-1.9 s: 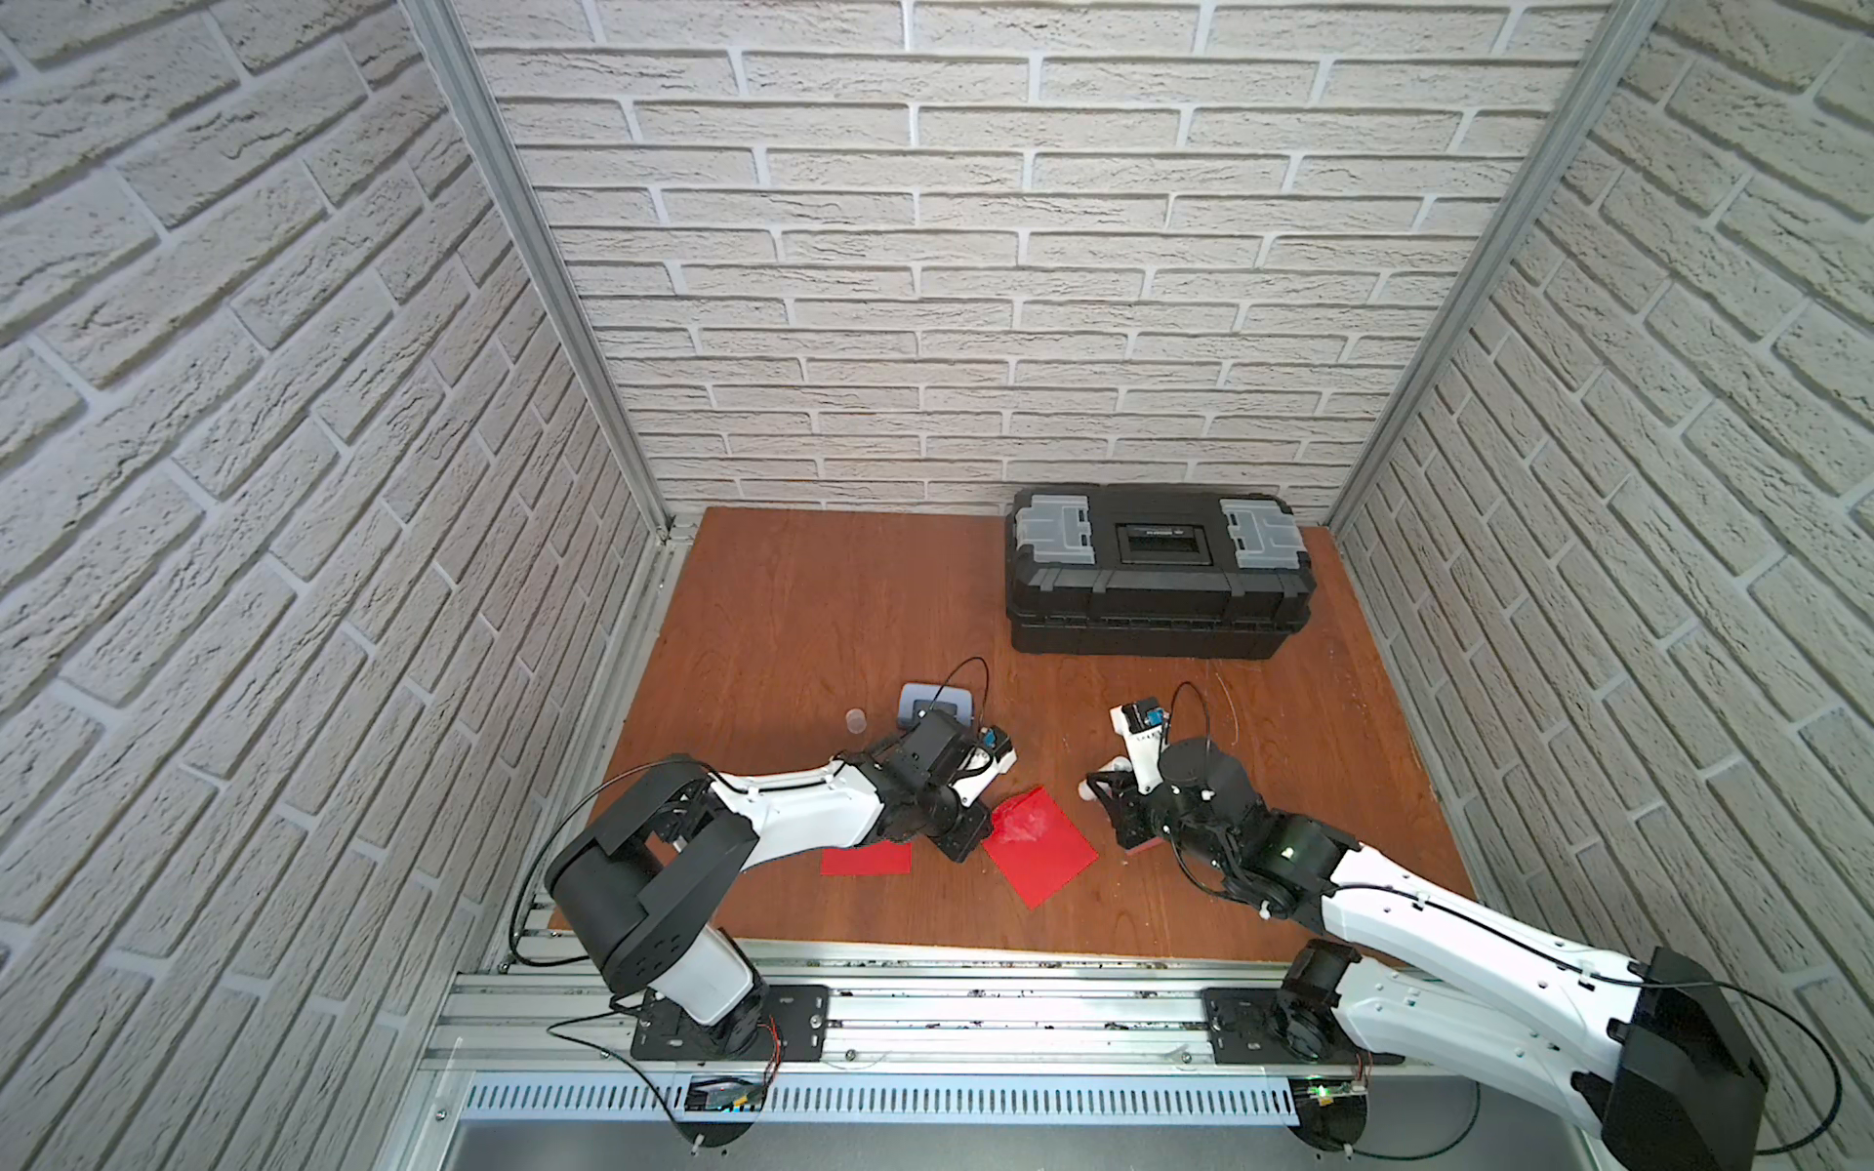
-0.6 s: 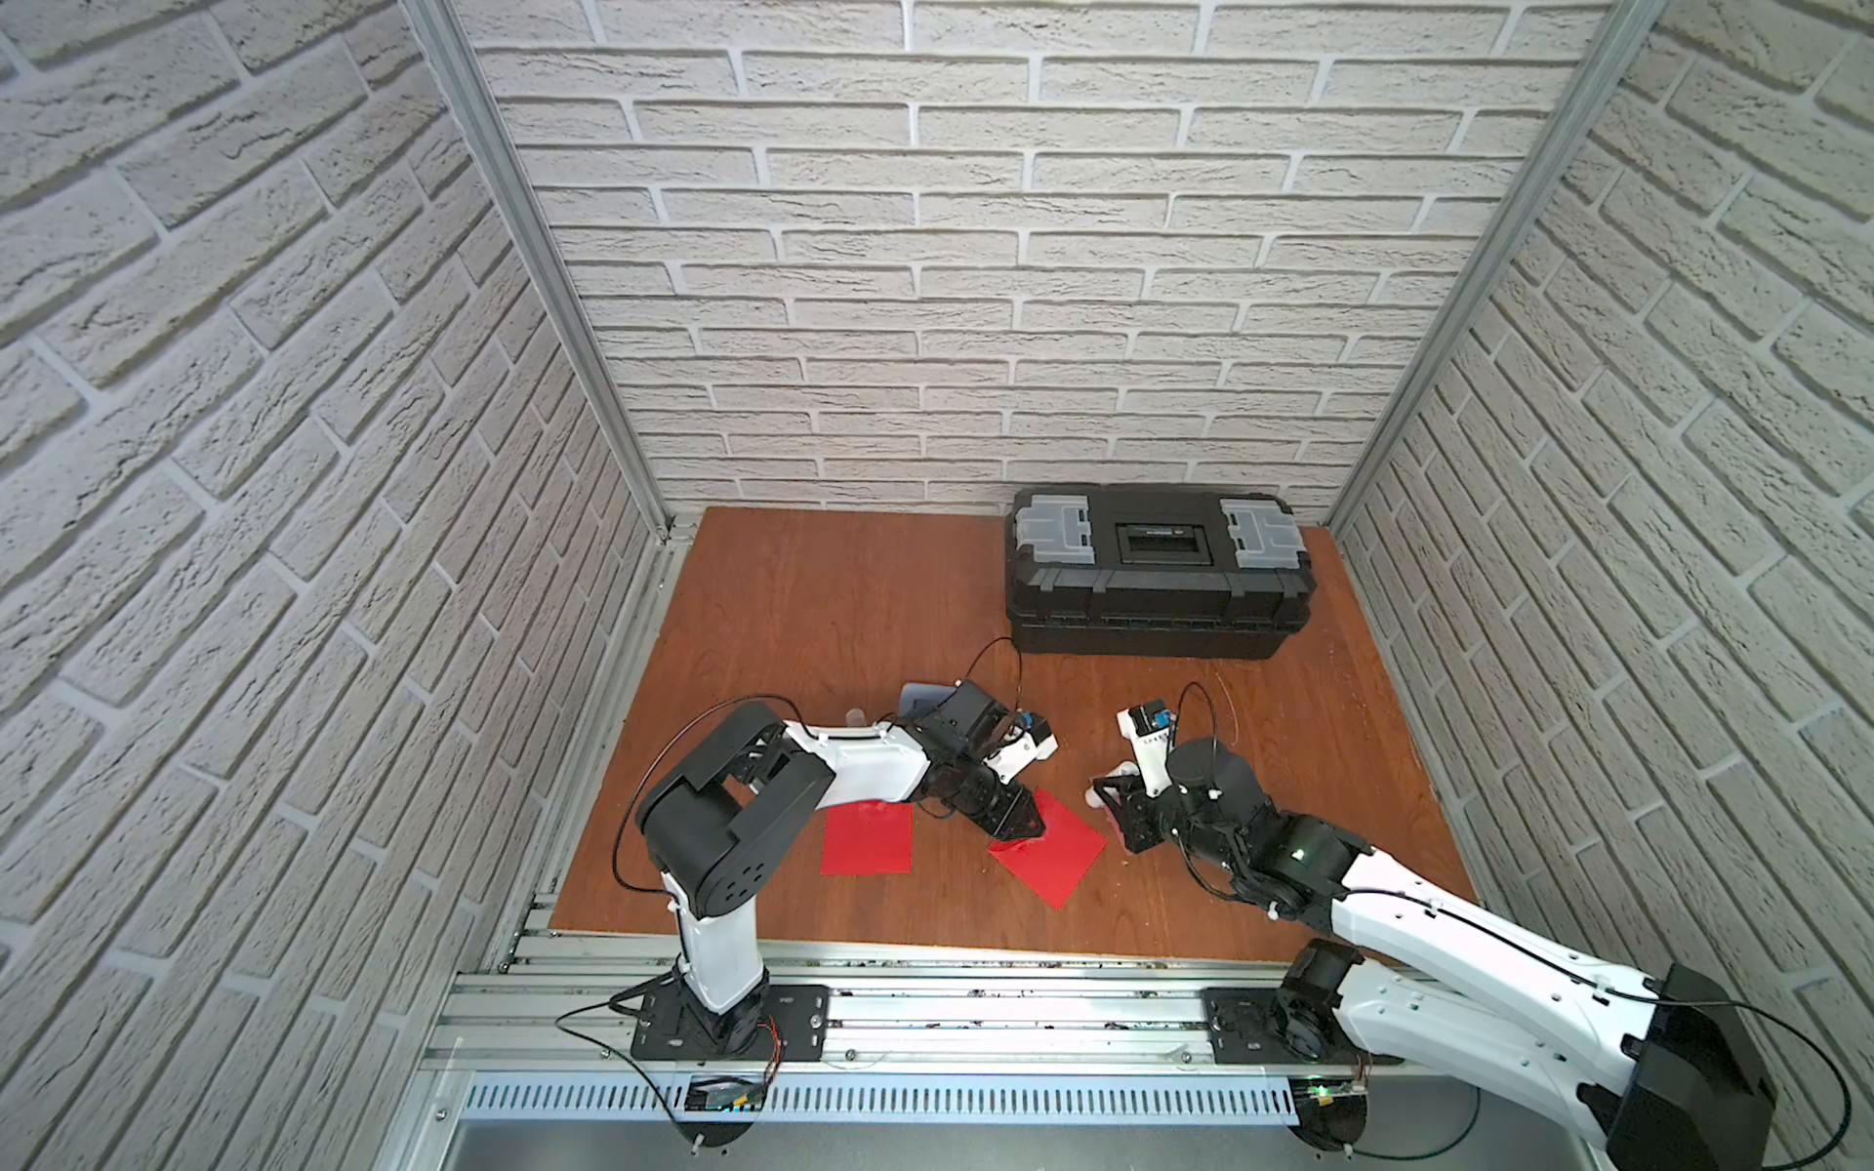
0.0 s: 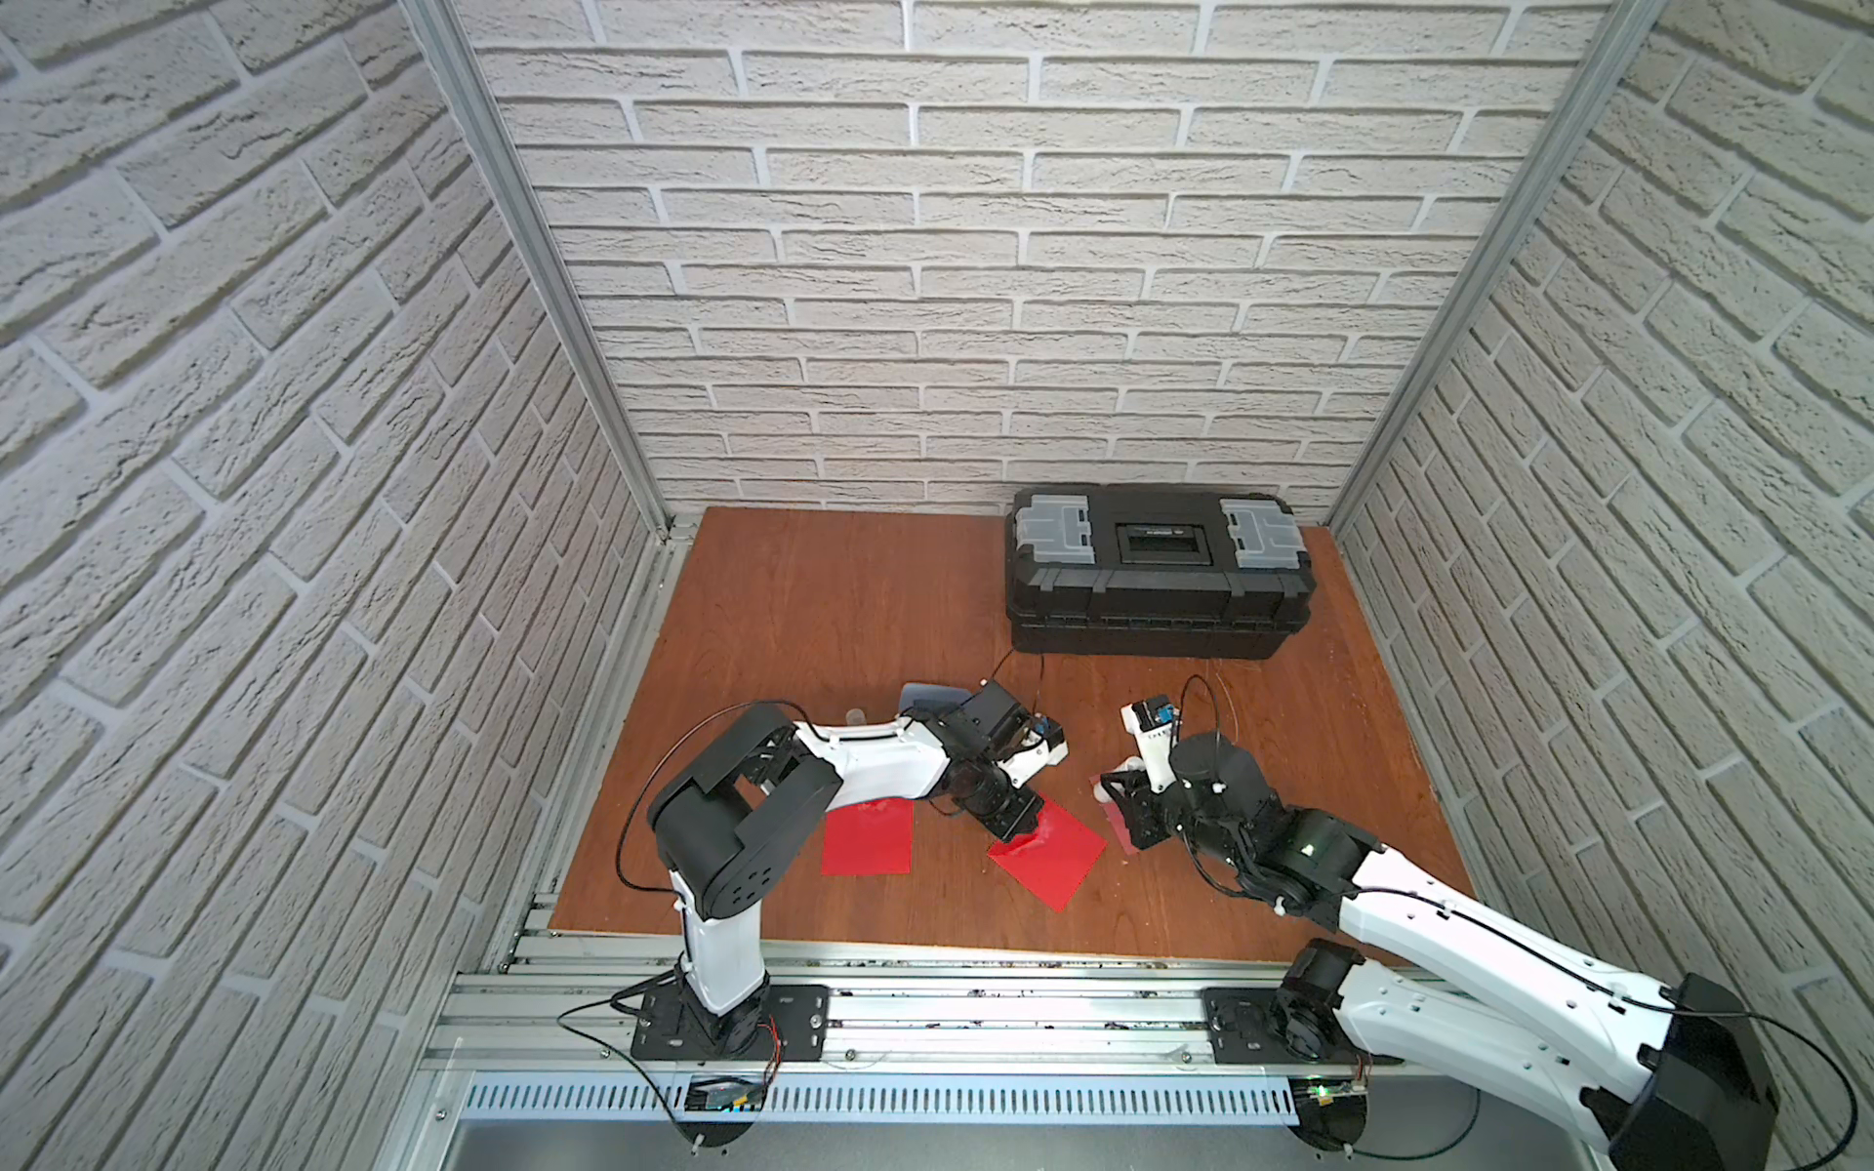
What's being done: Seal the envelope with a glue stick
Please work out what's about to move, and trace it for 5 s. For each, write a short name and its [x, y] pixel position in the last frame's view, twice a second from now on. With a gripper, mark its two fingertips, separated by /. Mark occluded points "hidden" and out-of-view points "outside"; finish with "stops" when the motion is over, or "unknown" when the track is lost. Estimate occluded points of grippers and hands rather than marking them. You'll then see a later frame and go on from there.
white glue stick: [1119, 782] [1174, 726] stops
robot's left gripper: [1032, 829]/[1033, 831] [1032, 833]/[1033, 835] [1018, 831]/[1020, 833] [1016, 836]/[1019, 839] [1016, 842]/[1018, 845] [1003, 838]/[1007, 843] stops
robot's right gripper: [1100, 776]/[1113, 771] [1158, 718]/[1174, 713] stops

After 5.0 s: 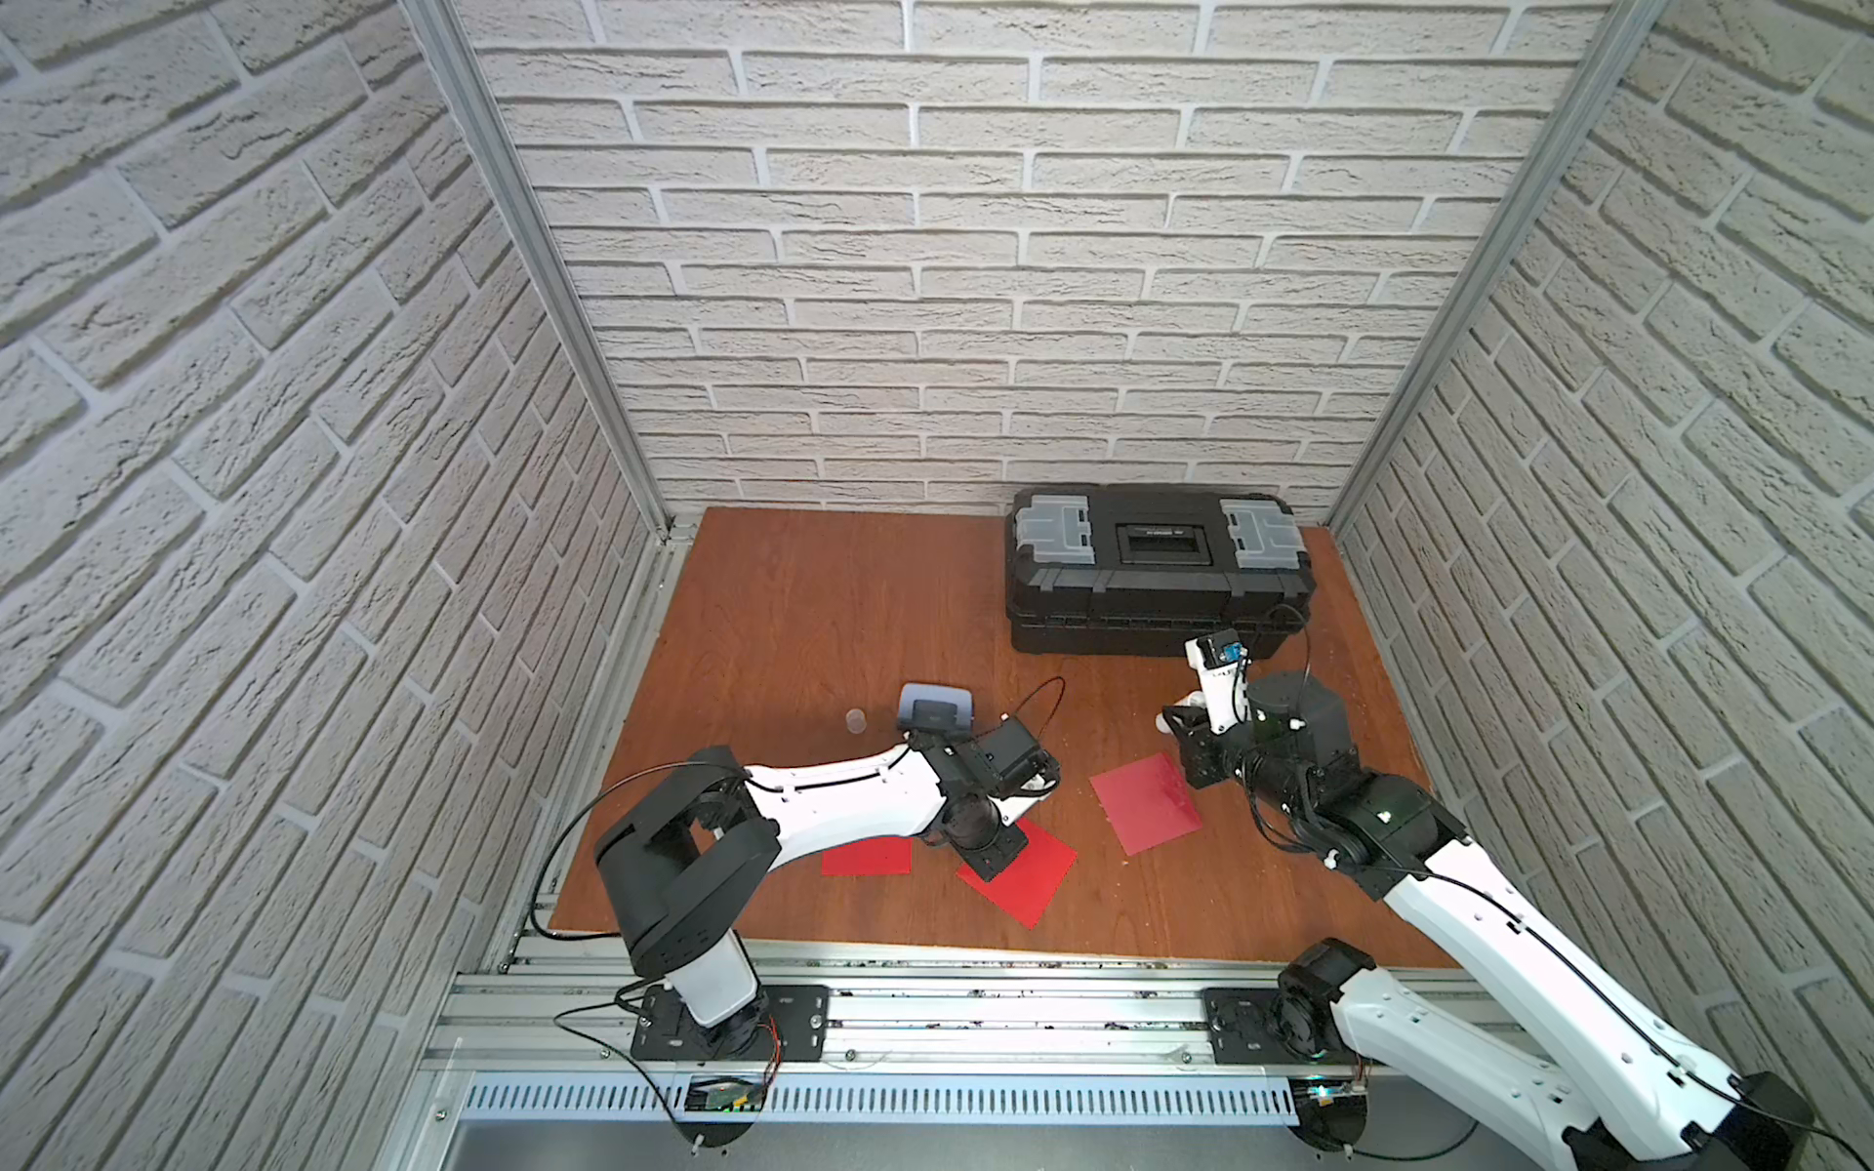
red envelope: [1016, 872] [1020, 870] [1019, 869] [1019, 869] [1019, 869] [1007, 854] [994, 835] stops
white glue stick: [1180, 714] [1176, 714] [1175, 714] [1176, 714] [1177, 714] [1177, 711] [1177, 707] [1196, 701] [1266, 685] [1310, 669] [1311, 665]
robot's left gripper: [996, 851]/[999, 855] [995, 862]/[997, 864] [991, 857]/[996, 861] [986, 866]/[989, 869] [1005, 825]/[1010, 829] [1010, 823]/[1015, 826] [1001, 817]/[1005, 821] [950, 768]/[960, 774] [1089, 741]/[1101, 762] [1165, 702]/[1160, 739] [1181, 734]/[1174, 762]
robot's right gripper: [1164, 708]/[1179, 703] [1160, 707]/[1175, 702] [1160, 706]/[1176, 701] [1160, 706]/[1176, 701] [1162, 706]/[1177, 700] [1162, 706]/[1177, 700] [1162, 706]/[1177, 700] [1163, 698]/[1179, 692] [1224, 678]/[1240, 677] [1304, 655]/[1321, 657] [1299, 655]/[1316, 657]

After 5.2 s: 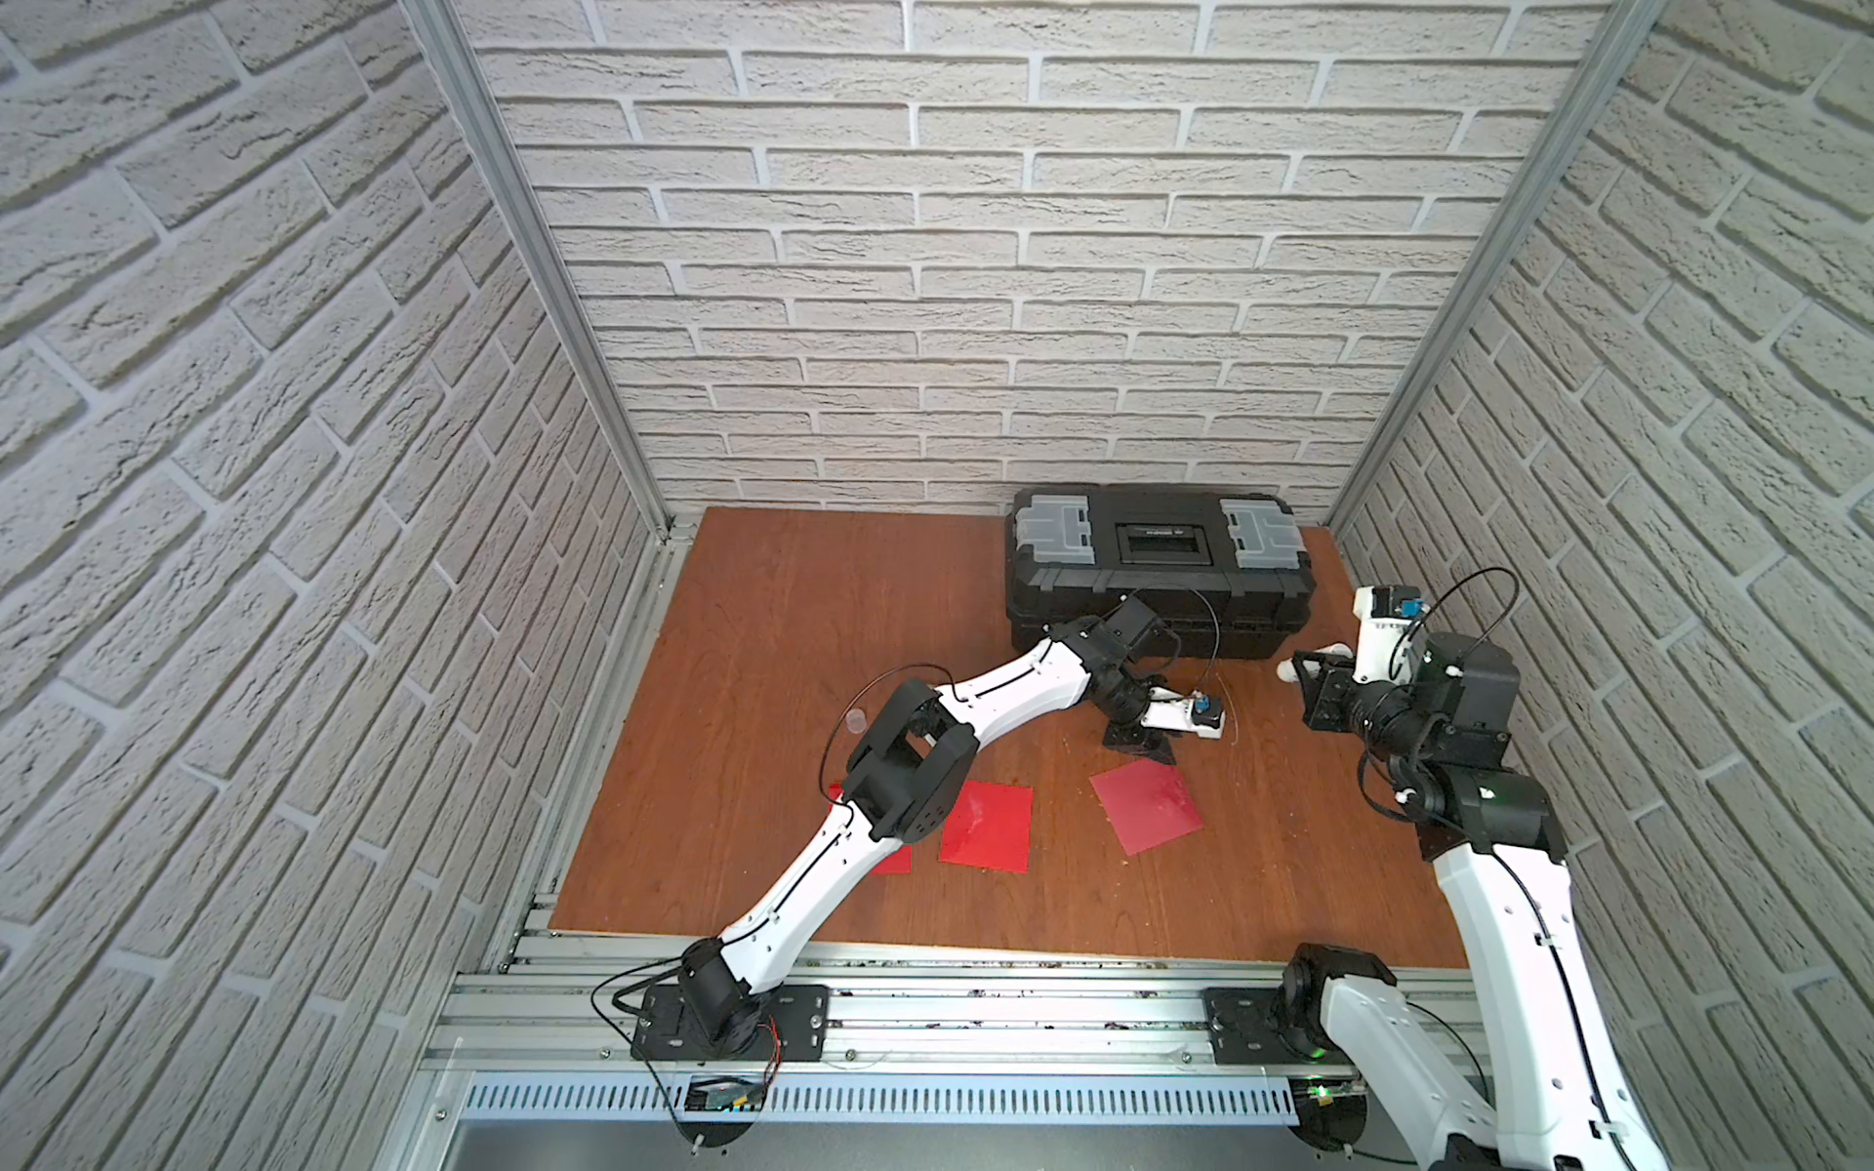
pinkish-red envelope: [1145, 802] [1145, 802] [1146, 792] [1147, 783] [1137, 807] [1121, 823] stops
white glue stick: [1309, 665] [1306, 665] [1268, 688] [1230, 711] [1174, 766] [1131, 784] [1120, 799] [1111, 798] stops
robot's left gripper: [1184, 739]/[1178, 765] [1182, 753]/[1177, 772] [1177, 767]/[1177, 768] [1130, 733]/[1130, 734] [1094, 781]/[1094, 782] [1077, 796]/[1078, 797] stops
robot's right gripper: [1298, 655]/[1315, 657] [1295, 656]/[1311, 658] [1295, 658]/[1312, 659] [1253, 678]/[1267, 679] [1157, 760]/[1171, 757] [1109, 769]/[1123, 763] [1098, 791]/[1112, 785] [1107, 783]/[1121, 779] [1075, 789]/[1088, 783] [1102, 790]/[1116, 786] [1093, 791]/[1107, 788]

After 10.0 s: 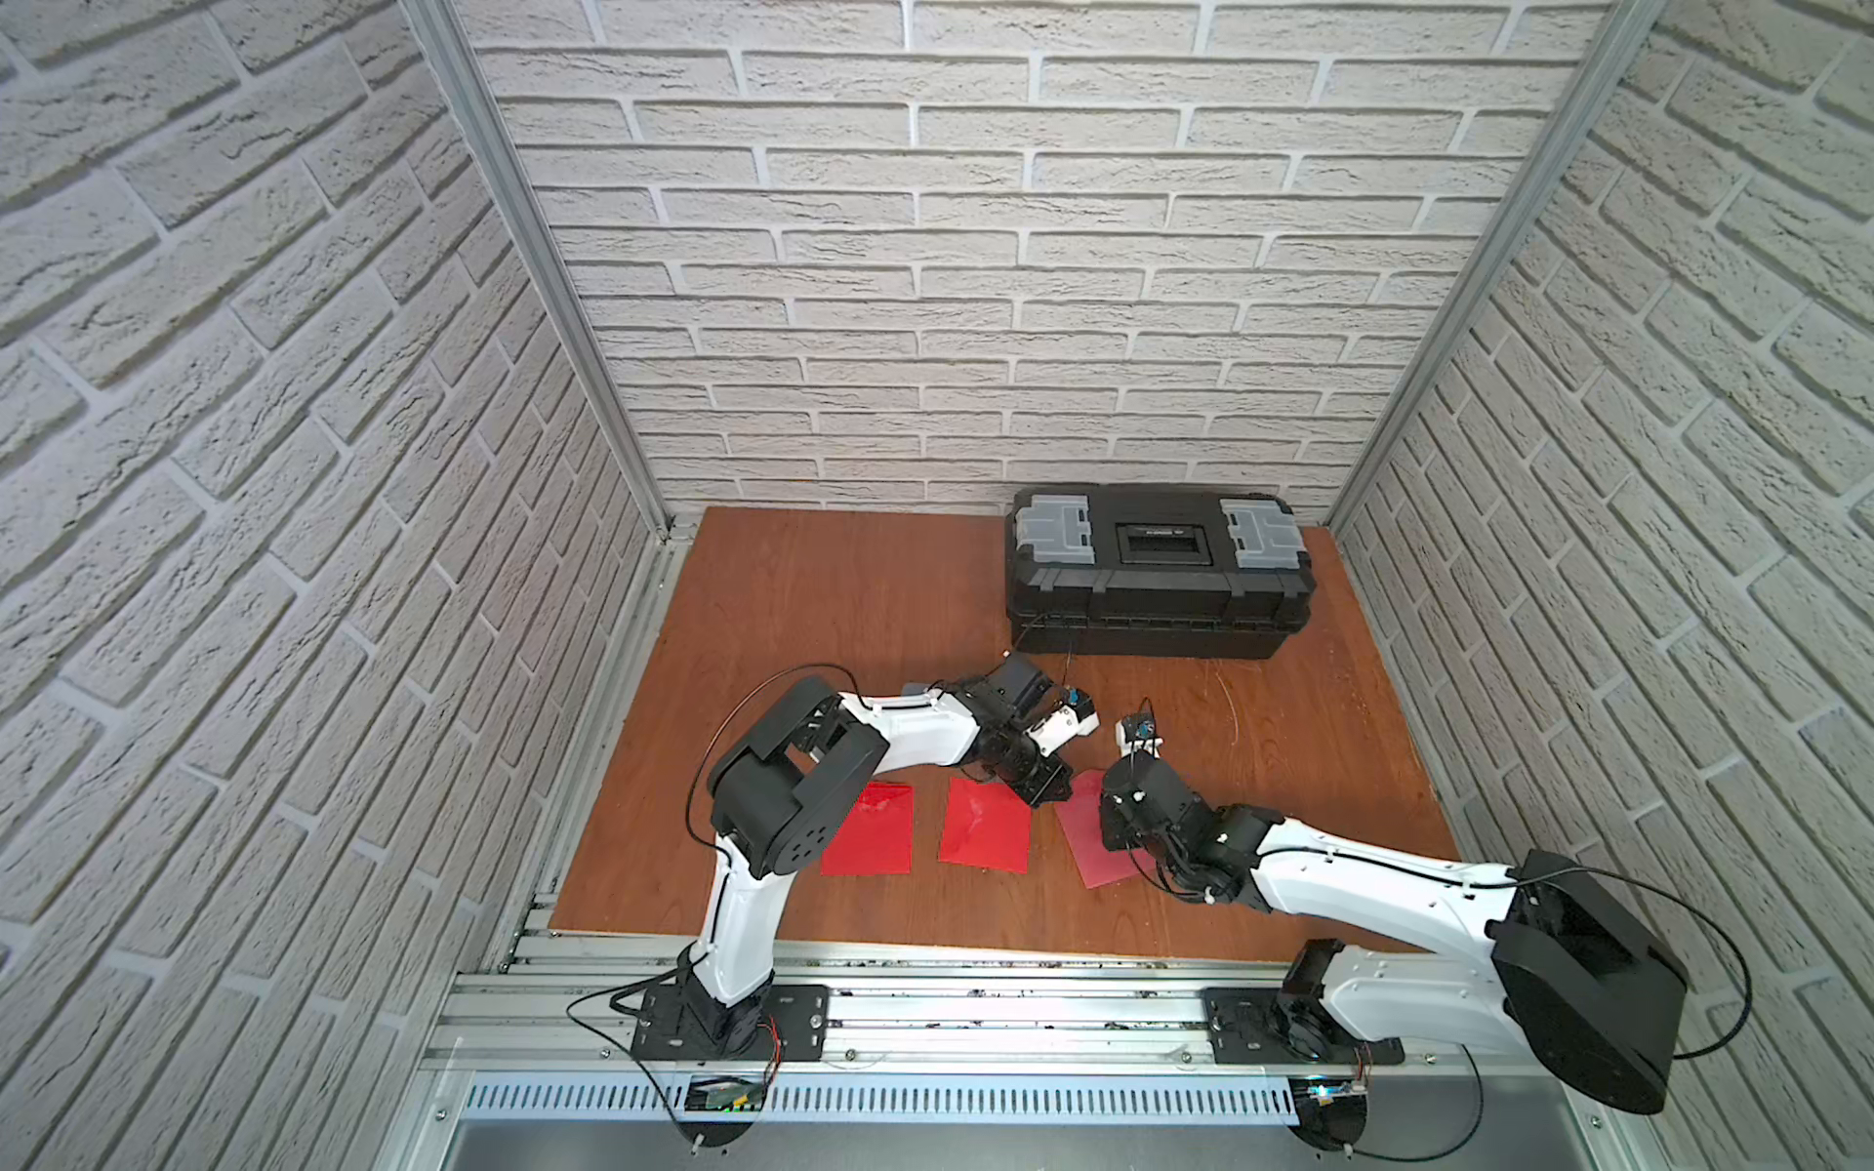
white glue stick: hidden hidden [1104, 805] [1098, 805] hidden [1093, 804] [1099, 802] [1117, 795] [1181, 771] [1230, 750] [1218, 740]
robot's right gripper: [1101, 790]/[1116, 789] [1073, 801]/[1086, 796] [1111, 793]/[1127, 792] [1075, 798]/[1088, 793] [1106, 790]/[1121, 788] [1077, 793]/[1090, 789] [1087, 788]/[1102, 785] [1106, 787]/[1121, 787] [1183, 754]/[1199, 755] [1216, 737]/[1233, 739] [1206, 730]/[1223, 732]

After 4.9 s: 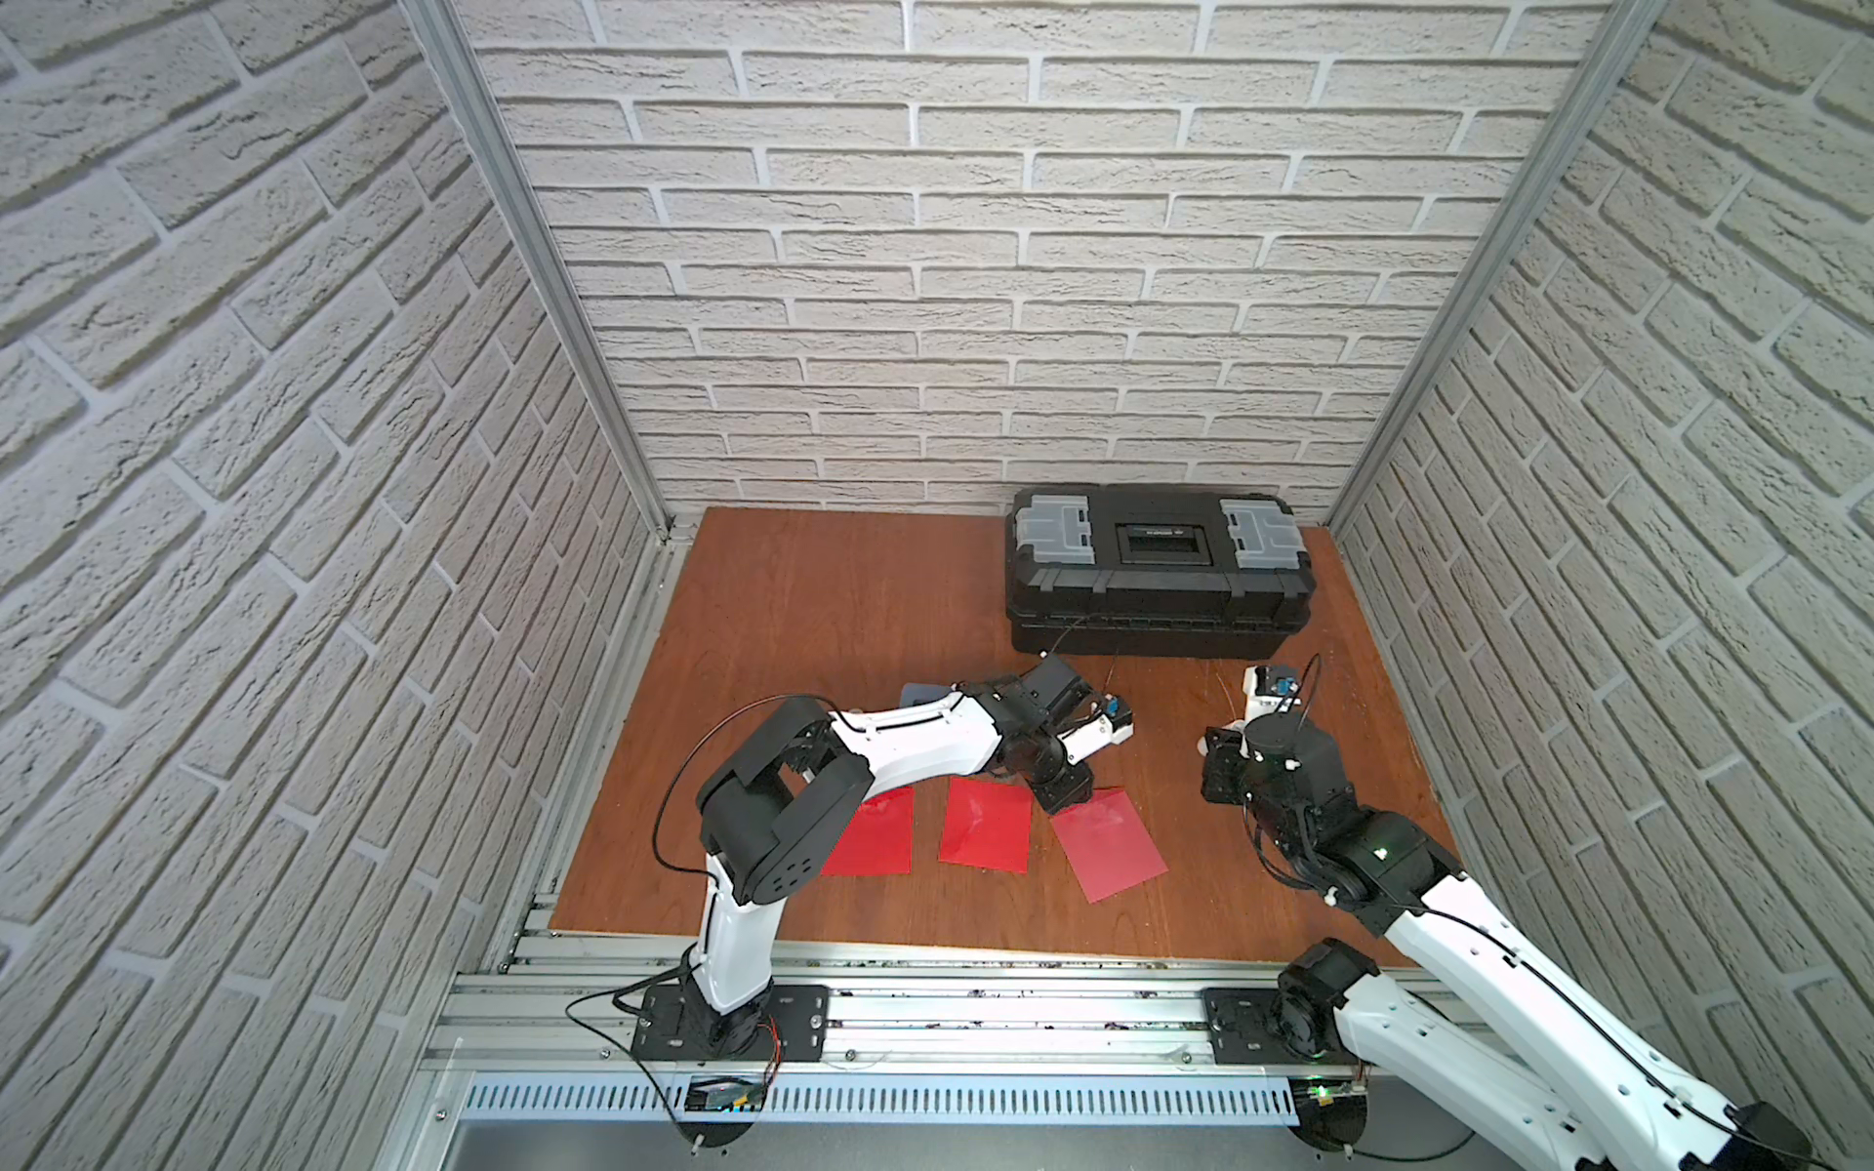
robot's right gripper: [1206, 730]/[1223, 732] [1204, 727]/[1221, 728] [1204, 723]/[1220, 725] [1200, 725]/[1217, 726] [1195, 724]/[1211, 725] [1187, 723]/[1203, 723] [1186, 713]/[1202, 713] [1161, 706]/[1177, 705] [1137, 686]/[1153, 684] [1190, 672]/[1207, 672] [1216, 678]/[1234, 679]

